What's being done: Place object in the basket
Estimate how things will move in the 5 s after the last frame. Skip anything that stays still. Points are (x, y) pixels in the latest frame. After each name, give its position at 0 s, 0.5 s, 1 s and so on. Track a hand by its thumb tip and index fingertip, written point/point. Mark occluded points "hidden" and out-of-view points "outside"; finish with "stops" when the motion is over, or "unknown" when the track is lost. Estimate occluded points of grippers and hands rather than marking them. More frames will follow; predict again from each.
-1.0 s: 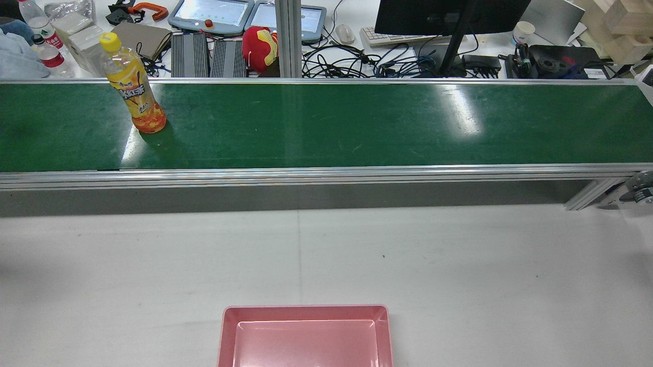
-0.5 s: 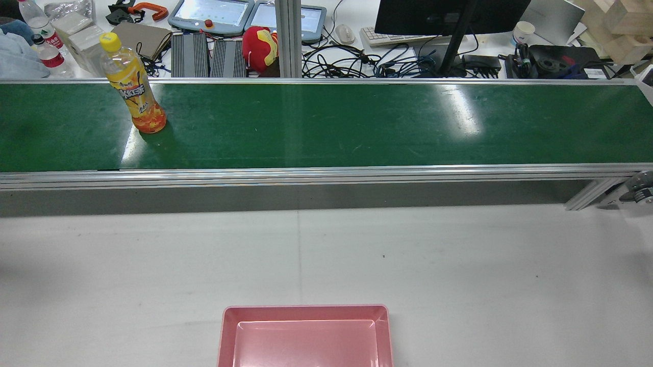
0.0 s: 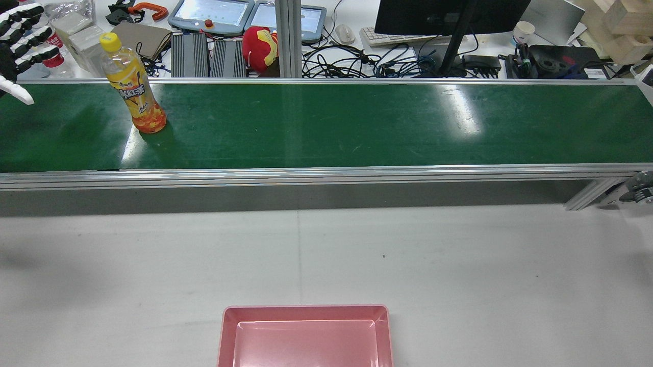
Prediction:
iced tea bottle with yellow cap: (134, 86) (134, 86) (134, 86) (131, 83) (133, 72) (131, 74) (167, 122) (215, 185) (255, 279) (265, 331) (262, 335)
five-fingered robot hand: (32, 102)/(42, 9) (103, 98)/(124, 7) (121, 112)/(132, 26) (140, 94)/(147, 44) (140, 82)/(153, 41) (139, 85)/(153, 55) (177, 138)/(193, 110) (228, 206)/(246, 175) (266, 301)/(288, 268) (278, 354)/(303, 318) (275, 354)/(305, 312)

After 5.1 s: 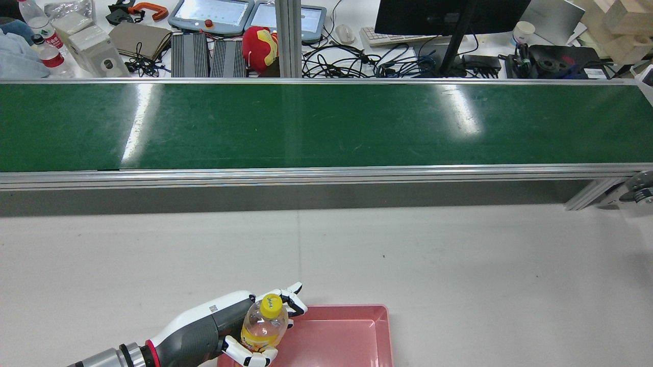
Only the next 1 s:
iced tea bottle with yellow cap: (261, 335) (257, 349) (252, 363)
five-fingered robot hand: (274, 354)/(305, 310) (243, 359)/(294, 287) (211, 365)/(282, 264)

